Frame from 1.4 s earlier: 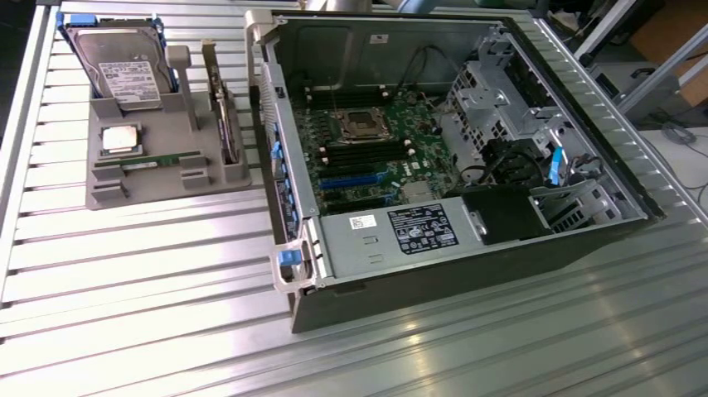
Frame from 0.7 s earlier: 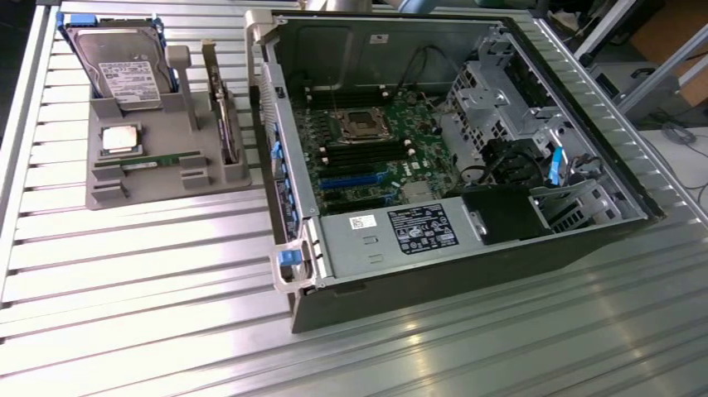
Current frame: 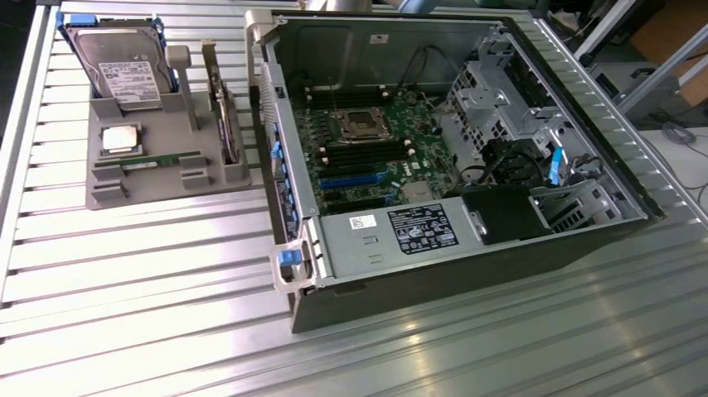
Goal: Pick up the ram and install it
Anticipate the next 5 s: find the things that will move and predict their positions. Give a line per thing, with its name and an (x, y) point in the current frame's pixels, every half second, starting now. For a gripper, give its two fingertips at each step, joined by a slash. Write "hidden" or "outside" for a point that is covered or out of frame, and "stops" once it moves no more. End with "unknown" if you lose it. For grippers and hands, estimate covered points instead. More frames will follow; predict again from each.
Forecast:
green RAM stick: hidden hidden hidden hidden hidden hidden (85, 1) (87, 7) (90, 12) (97, 17) (104, 20)
black robot gripper: outside outside outside outside outside outside outside outside (108, 4)/(110, 1) (114, 10)/(117, 5) (122, 14)/(125, 9)

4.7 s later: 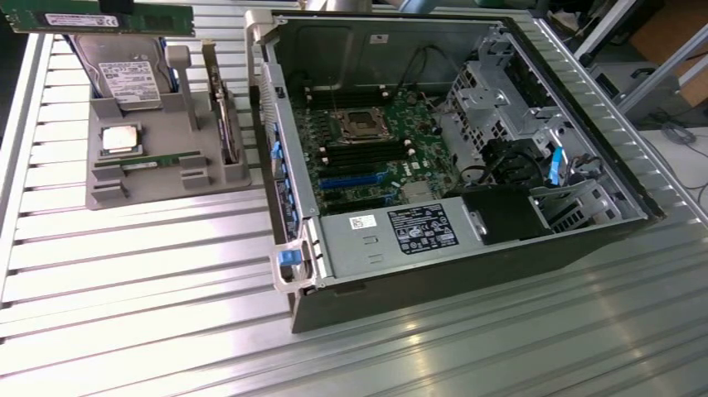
green RAM stick: (100, 19) (107, 21) (115, 23) (123, 26) (130, 30) (138, 35) (146, 39) (153, 43) (159, 46) (165, 50) (172, 53)
black robot gripper: (117, 12)/(120, 7) (126, 15)/(128, 10) (135, 18)/(137, 13) (143, 22)/(145, 16) (149, 27)/(151, 21) (157, 31)/(159, 25) (164, 35)/(166, 29) (170, 38)/(173, 33) (177, 42)/(179, 36) (183, 45)/(185, 40) (190, 48)/(192, 43)

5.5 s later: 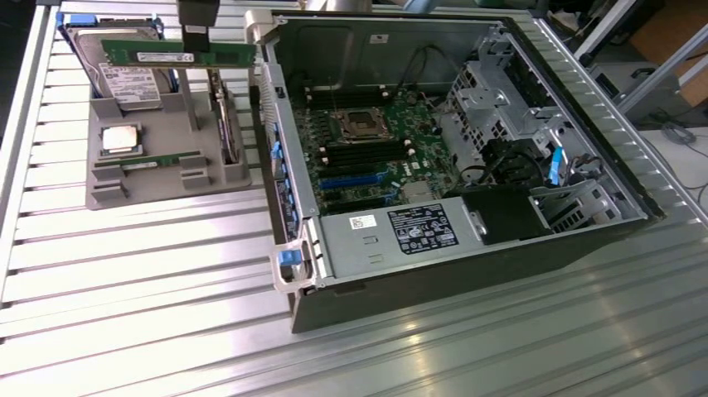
green RAM stick: (179, 55) (185, 57) (190, 58) (196, 61) (201, 63) (206, 65) (213, 67) (220, 68) (227, 70) (234, 72) (240, 74)
black robot gripper: (197, 51)/(198, 45) (202, 52)/(203, 47) (207, 54)/(208, 49) (214, 57)/(215, 52) (218, 59)/(219, 53) (223, 60)/(224, 55) (230, 62)/(231, 57) (237, 65)/(238, 59) (243, 67)/(245, 61) (250, 69)/(251, 63) (256, 71)/(257, 65)

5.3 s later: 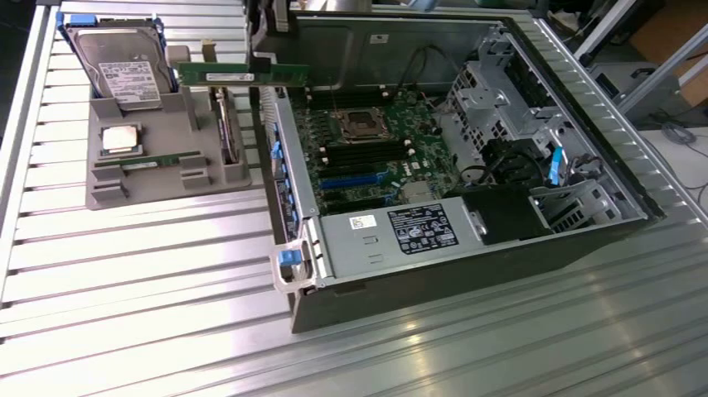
green RAM stick: (243, 75) (248, 76) (253, 78) (258, 79) (264, 81) (268, 82) (272, 83) (278, 85) (283, 86) (289, 87) (296, 87)
black robot gripper: (260, 72)/(261, 66) (264, 73)/(265, 68) (269, 74)/(270, 69) (273, 76)/(274, 70) (278, 77)/(279, 72) (283, 79)/(284, 73) (287, 80)/(289, 74) (292, 81)/(293, 76) (298, 83)/(299, 77) (304, 84)/(306, 78) (311, 84)/(312, 79)

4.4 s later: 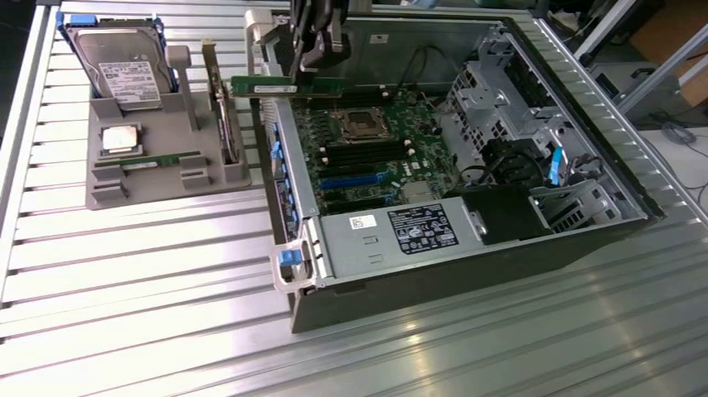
green RAM stick: (288, 87) (294, 87) (301, 87) (307, 87) (314, 87) (327, 87) (339, 87) (351, 86) (364, 86) (374, 84) (382, 81)
black robot gripper: (303, 84)/(304, 78) (309, 84)/(311, 79) (316, 84)/(317, 79) (322, 85)/(323, 79) (329, 85)/(330, 79) (341, 85)/(342, 79) (353, 84)/(354, 79) (366, 84)/(367, 79) (378, 84)/(379, 78) (388, 81)/(389, 76) (396, 78)/(397, 73)

